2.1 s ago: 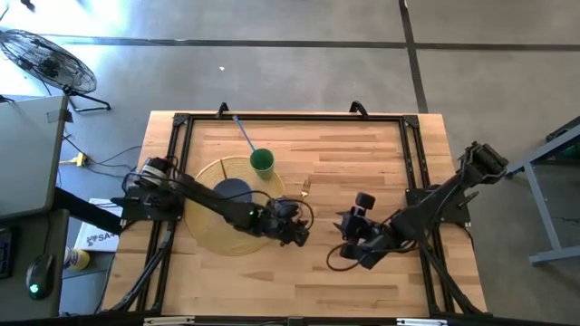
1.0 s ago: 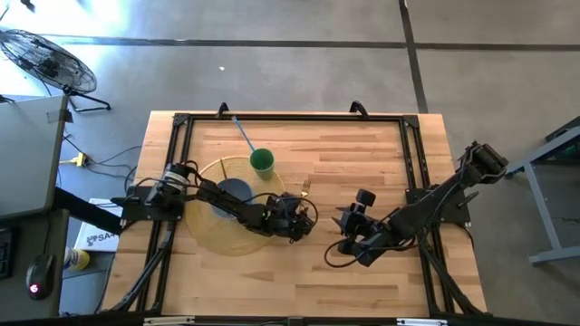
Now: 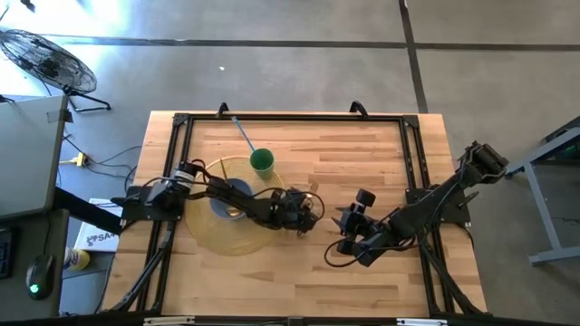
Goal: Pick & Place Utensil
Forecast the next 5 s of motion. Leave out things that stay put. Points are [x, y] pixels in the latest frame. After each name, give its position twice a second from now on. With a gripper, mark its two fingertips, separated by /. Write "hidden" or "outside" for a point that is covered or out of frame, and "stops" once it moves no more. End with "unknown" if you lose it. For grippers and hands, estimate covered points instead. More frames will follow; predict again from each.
gold fork: [306, 208] [307, 209] [308, 210] [300, 217] [276, 221] [243, 223] [223, 217] [228, 216] stops
robot's left gripper: [301, 198]/[308, 204] [301, 198]/[306, 202] [303, 202]/[304, 202] [309, 210]/[310, 210] [281, 210]/[282, 210] [237, 201]/[238, 201] [234, 199]/[234, 199] [236, 201]/[237, 201] [234, 201]/[237, 202] [232, 198]/[237, 200] [232, 171]/[235, 173]
robot's right gripper: [332, 217]/[335, 209] [332, 217]/[335, 209] [332, 217]/[335, 209] [334, 224]/[336, 215] [338, 229]/[341, 220] [334, 232]/[337, 224] [331, 240]/[333, 232] [330, 240]/[332, 231] [330, 240]/[331, 232] [330, 240]/[331, 232] [318, 227]/[319, 219]

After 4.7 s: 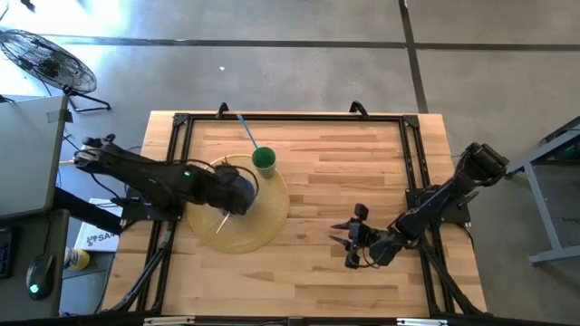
robot's left gripper: [235, 189]/[239, 192] [226, 167]/[227, 168] [231, 170]/[231, 170] [230, 166]/[230, 166] [246, 182]/[246, 182] [244, 184]/[244, 184] [239, 181]/[239, 181] [239, 182]/[239, 182] [239, 183]/[239, 183] [239, 183]/[239, 183] [233, 185]/[233, 185]
robot's right gripper: [329, 237]/[330, 229] [314, 225]/[314, 217] [314, 220]/[314, 211] [314, 187]/[314, 178] [315, 165]/[316, 159] [318, 176]/[318, 176] [338, 175]/[338, 175] [338, 181]/[338, 181] [356, 178]/[356, 178] [360, 182]/[360, 182] [364, 185]/[364, 185]

